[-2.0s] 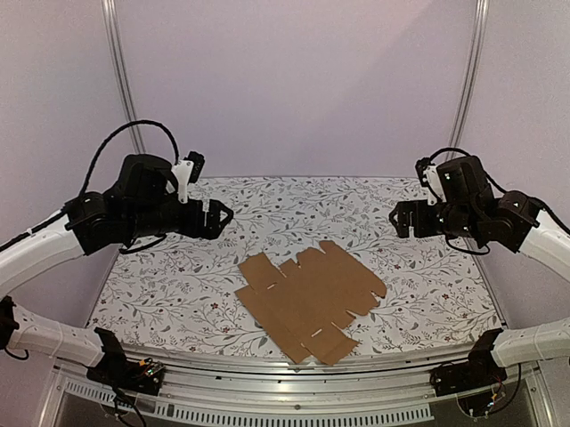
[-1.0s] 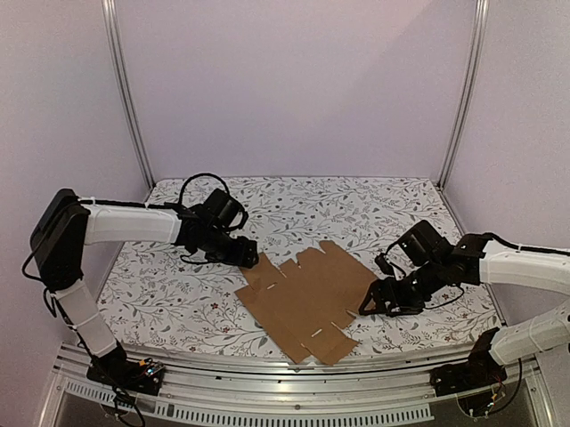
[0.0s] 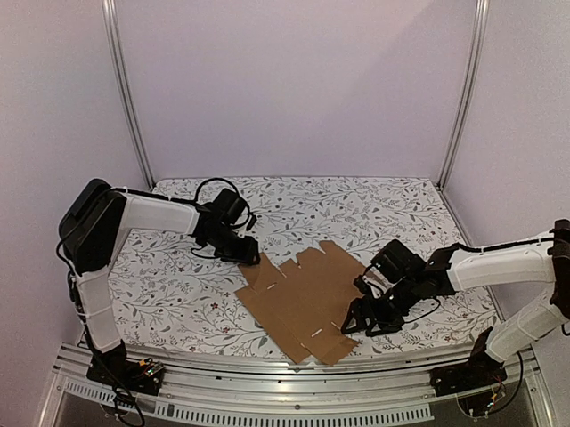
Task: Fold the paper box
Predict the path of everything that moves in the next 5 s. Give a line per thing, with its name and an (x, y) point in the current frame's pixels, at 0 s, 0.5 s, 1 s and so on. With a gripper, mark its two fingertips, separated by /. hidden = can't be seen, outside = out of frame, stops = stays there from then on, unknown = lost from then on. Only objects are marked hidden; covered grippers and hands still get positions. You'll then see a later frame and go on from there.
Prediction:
brown cardboard box blank: (310, 298) (316, 299) (315, 300) (313, 301) (309, 298) (300, 289) (291, 280) (294, 282) (310, 296) (317, 302) (317, 302)
robot's left gripper: (243, 259)/(258, 261) (249, 263)/(255, 264) (248, 269)/(248, 269) (242, 274)/(242, 274) (239, 283)/(240, 283) (218, 265)/(226, 265) (208, 242)/(222, 242) (213, 247)/(228, 247) (223, 253)/(237, 253) (231, 248)/(246, 249) (250, 252)/(259, 253)
robot's right gripper: (342, 332)/(366, 334) (341, 335)/(362, 337) (350, 336)/(369, 338) (360, 339)/(374, 342) (364, 337)/(365, 338) (359, 316)/(359, 316) (350, 269)/(350, 269) (349, 253)/(349, 253) (343, 248)/(345, 242) (348, 241)/(358, 224) (378, 272)/(402, 258)

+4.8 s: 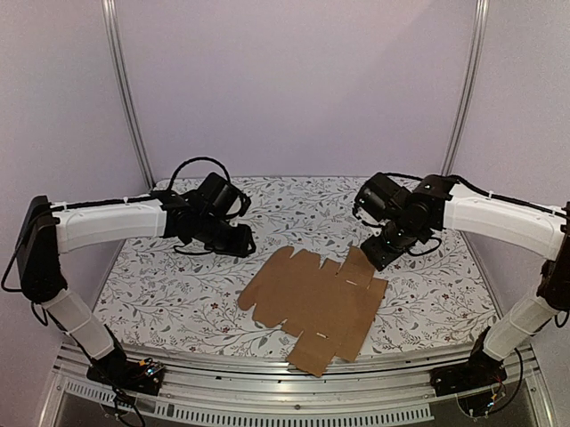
brown cardboard box blank: (317, 302) (317, 302) (317, 302) (317, 302) (306, 300) (296, 298) (285, 296) (283, 297) (282, 297) (282, 297) (277, 291)
robot's left gripper: (243, 249)/(255, 250) (265, 265)/(265, 265) (267, 271)/(267, 271) (263, 277)/(263, 277) (251, 282)/(251, 282) (236, 288)/(236, 288) (225, 294)/(225, 294) (224, 294)/(224, 294) (223, 294)/(223, 294) (223, 294)/(223, 294) (208, 277)/(228, 275)
robot's right gripper: (370, 260)/(390, 245) (378, 301)/(405, 297) (363, 323)/(386, 329) (352, 318)/(372, 328) (346, 304)/(363, 314) (328, 284)/(340, 292) (325, 287)/(333, 294) (328, 294)/(333, 300) (333, 299)/(336, 303) (332, 302)/(333, 302) (327, 288)/(327, 288)

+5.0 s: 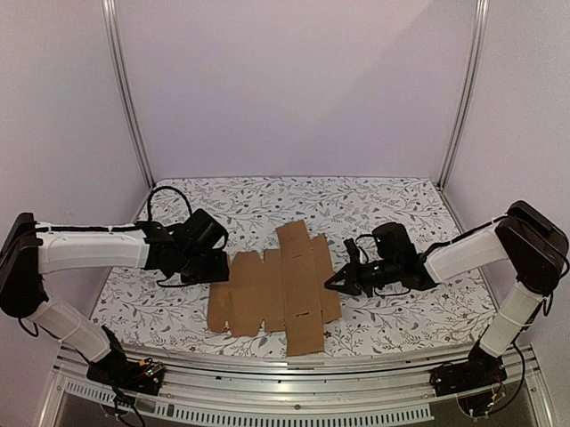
brown cardboard box blank: (277, 290) (285, 269) (313, 281) (315, 300) (311, 303) (306, 306) (301, 305) (296, 299) stops
robot's left gripper: (208, 274)/(228, 271) (202, 233)/(231, 232) (203, 234)/(233, 236) (206, 250)/(235, 253) (211, 264)/(238, 267) (240, 245)/(241, 245) (252, 250)/(252, 250) (258, 252)/(259, 252) (267, 251)/(267, 251) (267, 245)/(267, 245) (242, 259)/(243, 259)
robot's right gripper: (326, 285)/(326, 285) (331, 252)/(331, 252) (348, 253)/(348, 252) (335, 259)/(335, 259) (327, 258)/(327, 258) (320, 263)/(320, 263) (314, 259)/(314, 259) (312, 254)/(312, 253) (311, 251)/(311, 251) (314, 255)/(314, 255) (313, 258)/(313, 258)

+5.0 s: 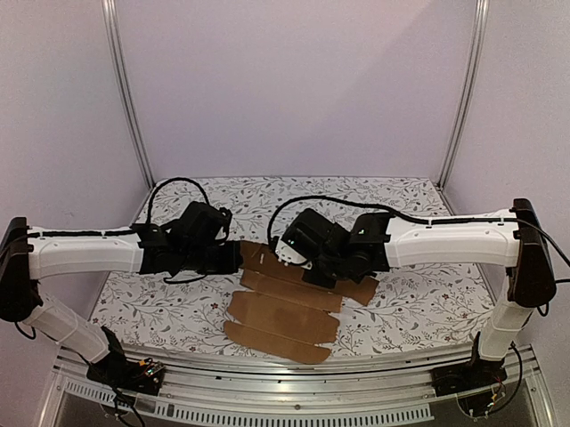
brown cardboard box blank: (294, 299) (289, 303) (286, 306) (283, 307) (281, 309) (279, 310) (279, 311) (280, 312) (281, 313) (286, 312) (297, 309)
robot's left gripper: (241, 260)/(241, 260) (233, 273)/(234, 273) (234, 276)/(234, 276) (236, 276)/(237, 276) (225, 261)/(226, 261) (232, 269)/(233, 269) (233, 278)/(233, 278) (240, 281)/(240, 281) (257, 286)/(258, 286) (260, 292)/(260, 292) (250, 267)/(250, 267)
robot's right gripper: (313, 259)/(313, 258) (311, 263)/(311, 262) (310, 267)/(311, 267) (310, 265)/(310, 264) (315, 269)/(315, 268) (312, 272)/(312, 272) (312, 273)/(312, 273) (313, 274)/(313, 274) (314, 273)/(314, 273) (317, 272)/(317, 272) (324, 268)/(324, 268)

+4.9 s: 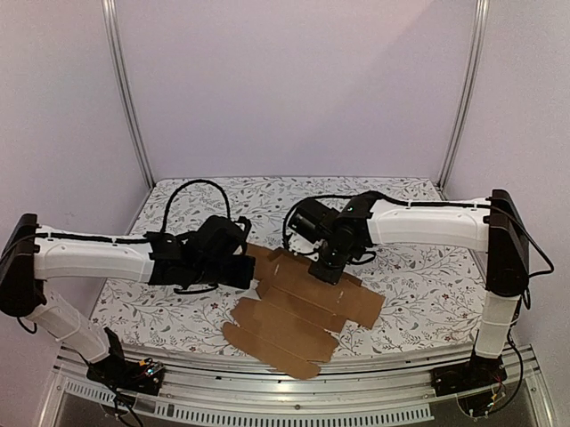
robot's left gripper: (251, 270)/(252, 270) (220, 247)/(220, 247) (208, 256)/(208, 256) (226, 259)/(226, 259) (244, 256)/(244, 256) (247, 268)/(247, 268) (251, 283)/(252, 283) (253, 280)/(256, 281) (250, 282)/(259, 284) (253, 286)/(263, 290) (253, 286)/(263, 289)
robot's right gripper: (324, 269)/(324, 268) (319, 268)/(319, 268) (313, 256)/(313, 256) (306, 254)/(306, 254) (307, 257)/(307, 257) (308, 258)/(308, 258) (308, 259)/(308, 258) (307, 261)/(307, 260) (308, 265)/(308, 264) stops

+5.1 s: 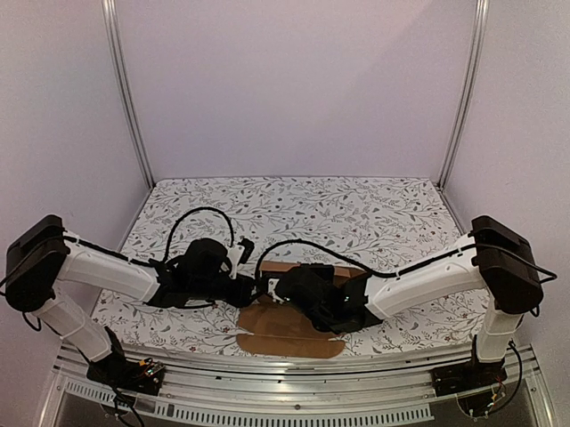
brown cardboard box blank: (297, 307) (296, 310) (294, 311) (290, 314) (300, 315) (311, 316) (316, 317) (320, 319) stops
robot's left gripper: (254, 287)/(265, 290) (256, 286)/(266, 290) (257, 287)/(261, 288) (259, 285)/(260, 286) (267, 277)/(268, 277) (283, 274)/(284, 275) (295, 277)/(296, 278) (299, 276)/(300, 276) (299, 273)/(303, 277) (300, 274)/(306, 278) (303, 271)/(309, 275)
robot's right gripper: (307, 269)/(307, 269) (306, 274)/(306, 274) (304, 276)/(304, 276) (299, 289)/(301, 280) (290, 294)/(301, 268) (299, 268)/(317, 247) (304, 254)/(308, 251) (301, 258)/(301, 258) (300, 264)/(301, 263) stops

